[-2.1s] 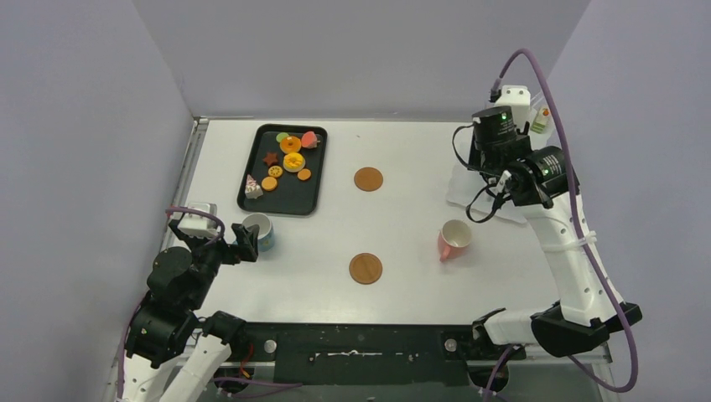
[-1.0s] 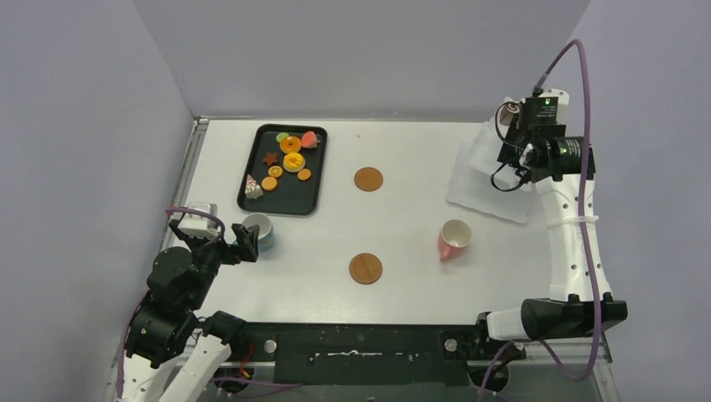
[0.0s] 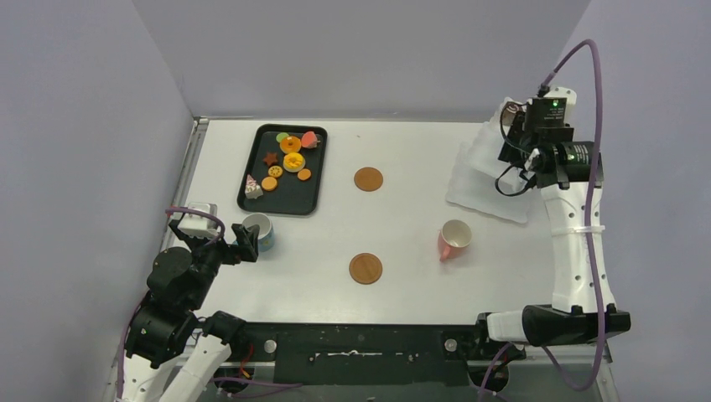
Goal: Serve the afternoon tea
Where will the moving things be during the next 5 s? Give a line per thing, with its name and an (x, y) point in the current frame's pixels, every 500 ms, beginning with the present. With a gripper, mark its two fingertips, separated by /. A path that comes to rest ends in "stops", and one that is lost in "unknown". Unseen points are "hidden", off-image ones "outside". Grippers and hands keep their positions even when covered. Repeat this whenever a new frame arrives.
metal serving tongs: hidden hidden (399, 160) (362, 165) (325, 171) (327, 176) (329, 180) (331, 185) (332, 186) (332, 185) (333, 179)
robot's right gripper: (511, 153)/(531, 159) (467, 156)/(485, 158) (379, 171)/(395, 166) (336, 187)/(349, 178) (317, 180)/(328, 170) (316, 183)/(327, 172) (317, 181)/(329, 170) (317, 180)/(329, 169) (329, 203)/(345, 188) (328, 201)/(340, 188) (333, 190)/(340, 183)

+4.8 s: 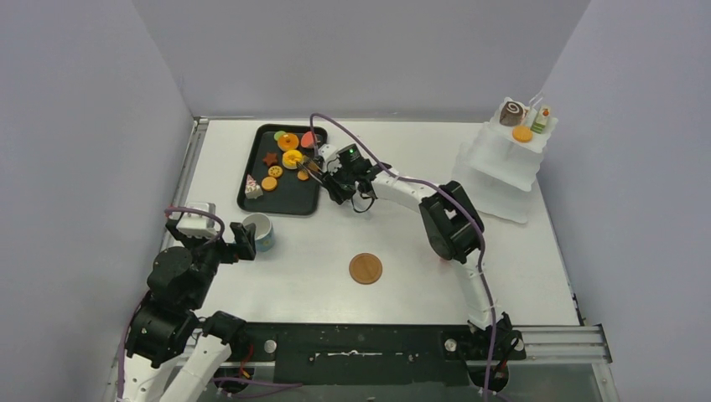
metal serving tongs: (332, 184) (330, 173) (326, 176) (326, 181) (325, 181) (324, 182) (323, 184) (321, 188) (325, 189) (355, 176) (403, 161)
robot's right gripper: (332, 197)/(339, 190) (329, 184)/(338, 176) (321, 181)/(331, 173) (326, 196)/(335, 188) (323, 195)/(333, 187) (322, 197)/(333, 188) (322, 197)/(331, 189) (320, 204)/(329, 196) (324, 202)/(334, 195) (343, 189)/(355, 183) (405, 167)/(419, 164)

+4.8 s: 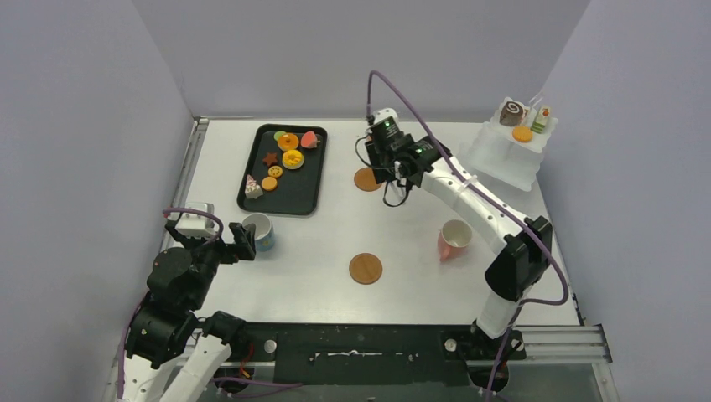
metal serving tongs: (388, 162) (432, 158) (470, 155) (482, 158) (478, 158) (466, 158) (454, 157) (403, 166) (336, 180) (326, 182) (327, 184)
robot's right gripper: (382, 174)/(395, 169) (434, 165)/(448, 164) (459, 163)/(474, 164) (475, 159)/(490, 162) (477, 163)/(493, 166) (472, 164)/(489, 167) (443, 163)/(460, 164) (397, 167)/(413, 164) (335, 189)/(348, 181) (316, 191)/(328, 180) (319, 196)/(330, 185)

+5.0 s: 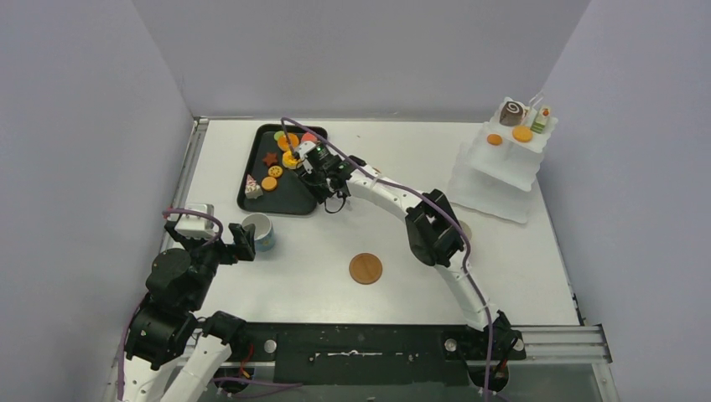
metal serving tongs: (327, 184) (328, 185) (330, 185) (330, 185) (331, 184) (332, 184) (334, 182) (334, 178) (329, 168) (324, 167) (318, 175)
robot's right gripper: (320, 195)/(332, 184) (318, 191)/(331, 181) (314, 193)/(330, 179) (320, 197)/(338, 180) (335, 192)/(353, 176) (330, 201)/(345, 187) (335, 196)/(343, 188) (331, 190)/(339, 182) (323, 166)/(335, 158) (324, 186)/(333, 178) (319, 187)/(328, 177)

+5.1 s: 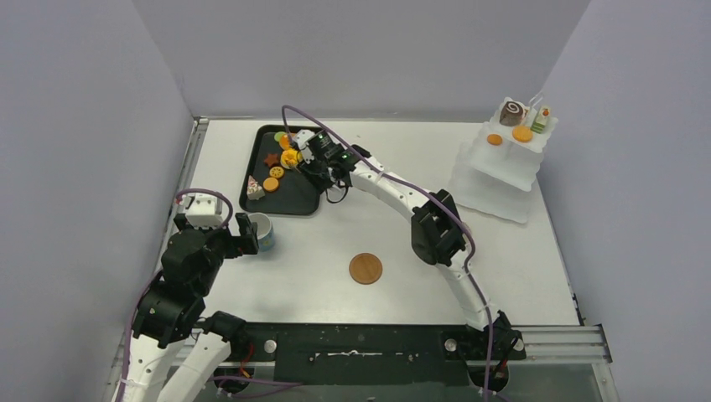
metal serving tongs: (318, 175) (315, 175) (314, 174) (316, 176) (321, 179) (342, 174) (376, 167) (425, 173) (454, 178) (469, 181) (478, 184)
yellow fruit tart: (290, 159) (288, 158) (286, 158) (287, 159) (295, 161) (319, 146) (358, 129) (415, 132) hidden hidden hidden
robot's right gripper: (317, 186)/(327, 177) (316, 189)/(326, 180) (316, 187)/(324, 179) (318, 194)/(326, 186) (323, 191)/(331, 183) (337, 188)/(346, 181) (376, 177)/(389, 172) (422, 188)/(436, 185) (448, 190)/(463, 189) (470, 198)/(485, 199) (476, 201)/(491, 202)

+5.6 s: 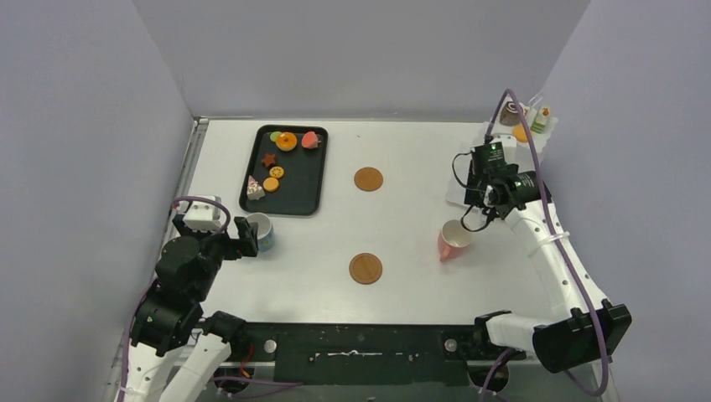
metal serving tongs: (490, 187) (480, 181) (444, 178) (373, 179) (335, 159) (326, 150) (324, 151) (324, 153) (329, 156) (334, 160) (337, 162)
robot's right gripper: (477, 198)/(496, 200) (466, 190)/(485, 192) (431, 188)/(449, 187) (367, 190)/(382, 183) (327, 168)/(340, 164) (320, 158)/(333, 156) (319, 165)/(331, 163) (317, 168)/(327, 165) (319, 171)/(329, 169) (326, 173)/(336, 170) (345, 173)/(355, 170)

